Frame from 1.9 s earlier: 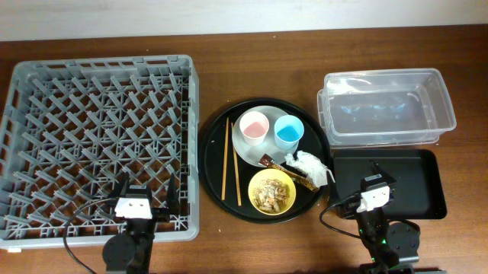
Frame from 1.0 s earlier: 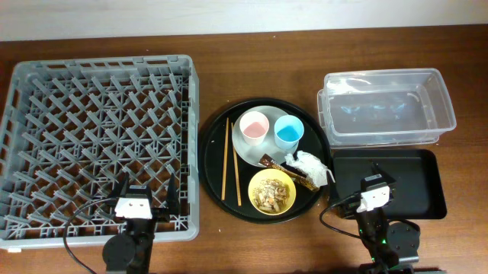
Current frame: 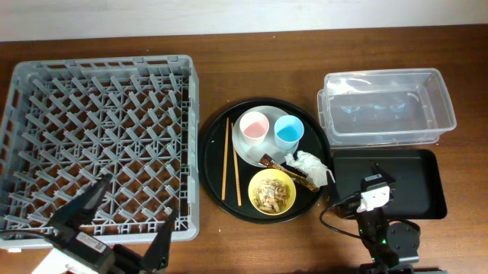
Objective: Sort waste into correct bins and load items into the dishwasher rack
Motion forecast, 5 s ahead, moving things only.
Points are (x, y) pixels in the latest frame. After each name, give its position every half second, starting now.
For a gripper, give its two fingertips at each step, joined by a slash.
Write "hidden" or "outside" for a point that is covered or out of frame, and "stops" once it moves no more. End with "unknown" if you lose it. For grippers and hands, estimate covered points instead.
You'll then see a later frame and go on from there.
wooden chopstick: (225, 159) (225, 159) (225, 159) (225, 159) (225, 159) (202, 129) (183, 136) (180, 132) (180, 126) stops
robot's left gripper: (109, 169)/(170, 199) (156, 152)/(177, 145) (225, 163)/(237, 165) (222, 157)/(234, 159) (222, 162)/(230, 163) (222, 142)/(222, 142) (175, 142)/(176, 142) (176, 136)/(210, 134) (239, 162)/(256, 164) (233, 169)/(243, 169) (235, 171)/(235, 171)

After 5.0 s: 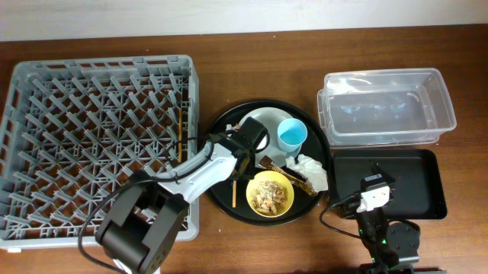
wooden chopstick: (235, 166) (186, 143) (181, 149) (181, 154) stops
pink cup: (255, 135) (264, 135) (265, 135) (265, 135) (265, 135) (265, 135) (265, 135) (265, 136) (265, 129) (258, 93) (226, 106)
robot's left gripper: (235, 171)/(235, 171) (179, 141)/(179, 141) (181, 145)/(181, 145) (156, 136)/(196, 132) (148, 142)/(192, 138) (148, 142)/(192, 138) (148, 142)/(192, 137) (148, 142)/(192, 137) (148, 142)/(192, 137) (198, 110)/(231, 125) (207, 104)/(211, 131)
robot's right gripper: (328, 172)/(367, 161) (328, 172)/(367, 161) (328, 172)/(367, 161) (328, 172)/(367, 161) (328, 172)/(367, 161) (330, 170)/(370, 159) (333, 87)/(364, 84) (243, 138)/(254, 133) (253, 146)/(254, 146) (275, 85)/(276, 85) (240, 105)/(240, 105)

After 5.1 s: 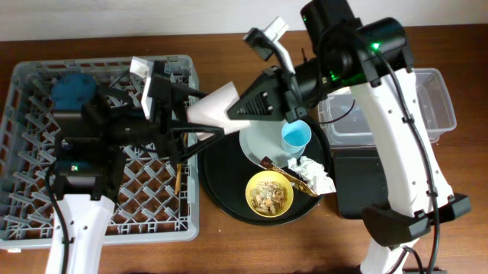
pink cup: (218, 111) (207, 116) (163, 95) (153, 96) stops
blue cup: (296, 135) (296, 135) (296, 135) (296, 135) (296, 135) hidden (258, 94) (224, 111) (187, 117) (151, 120) (149, 130)
robot's left gripper: (217, 100)/(221, 130) (217, 106)/(218, 125) (144, 99)/(164, 91) (138, 93)/(159, 87) (123, 105)/(150, 97) (131, 133)/(157, 125) (172, 121)/(197, 127) (209, 106)/(212, 130) (176, 104)/(188, 115) (125, 132)/(145, 124) (130, 135)/(164, 125)
robot's right gripper: (231, 114)/(231, 114) (239, 105)/(237, 98) (303, 81)/(315, 77) (304, 81)/(317, 77) (276, 116)/(291, 109) (284, 142)/(286, 141) (266, 92)/(266, 92) (234, 128)/(234, 127) (249, 120)/(249, 99) (268, 113)/(285, 94) (266, 115)/(287, 93)

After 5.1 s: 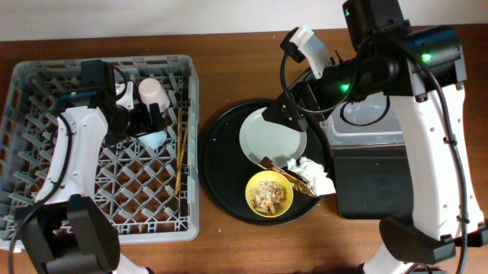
yellow bowl: (269, 194) (269, 194) (269, 194) (269, 194) (269, 194) (288, 187) (335, 169) (375, 168) (395, 163) (406, 157) (386, 148)
food scraps: (268, 197) (268, 197) hidden hidden hidden hidden (345, 170) (383, 176) (395, 185) (397, 192) (397, 190)
robot's left gripper: (130, 135)/(164, 125) (109, 125)/(149, 112) stops
robot's right gripper: (265, 115)/(288, 92) (288, 163)/(312, 157) (237, 208)/(253, 199) (241, 209)/(252, 202) (243, 207)/(246, 205) (245, 206)/(246, 206) (295, 169)/(295, 169) (374, 154)/(374, 154) (411, 161)/(411, 162) (418, 155)/(418, 155) (418, 154)/(418, 154)

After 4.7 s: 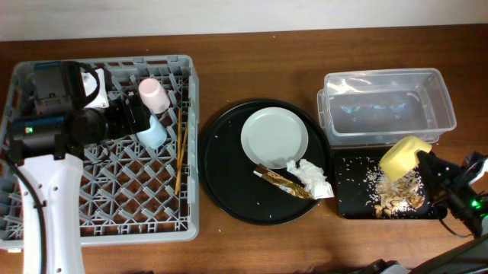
yellow bowl: (405, 158) (373, 141) (242, 185) (238, 187) stops
brown and gold wrapper: (284, 183) (284, 183) hidden (281, 193) (333, 153) (390, 106) (374, 110) hidden (371, 110) stops
crumpled white napkin: (311, 179) (311, 179) (311, 179) (311, 179) (311, 179) (311, 179) (311, 179) (311, 153) (356, 118) (380, 118) (380, 119)
robot's left gripper: (109, 125)/(148, 112) (108, 125)/(148, 112) (108, 126)/(148, 112) (108, 125)/(148, 112) (108, 125)/(148, 112) (108, 126)/(148, 112) (108, 125)/(148, 112) (108, 125)/(148, 112) (108, 125)/(148, 112) (108, 125)/(148, 112) (168, 131)/(186, 128)
robot's right gripper: (419, 154)/(419, 154) (400, 137)/(400, 137) (225, 196)/(225, 196) (280, 200)/(296, 190) (285, 204)/(286, 204) (388, 106)/(389, 107) (304, 158)/(330, 154) (299, 183)/(312, 181) (379, 96)/(381, 97) (363, 83)/(391, 103) (363, 83)/(390, 103)

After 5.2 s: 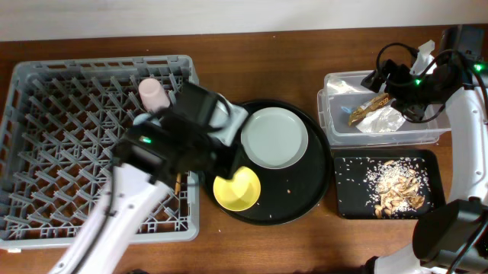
yellow bowl: (236, 188) hidden (239, 187) (234, 189) (233, 155) (211, 154) (185, 163) (163, 170) stops
grey plate: (274, 138) (274, 138) (274, 138) (275, 141) (275, 142) (275, 142) (275, 142) (275, 142) (275, 142) (273, 144) (262, 155)
robot's left gripper: (235, 154)/(245, 158) (243, 194)/(254, 199) (254, 200)/(264, 204) (250, 204)/(250, 204) (256, 194)/(256, 194) (173, 154)/(173, 154) (158, 172)/(158, 172) (133, 156)/(148, 157) (287, 127)/(302, 133) (261, 166)/(261, 166) (237, 169)/(237, 169)

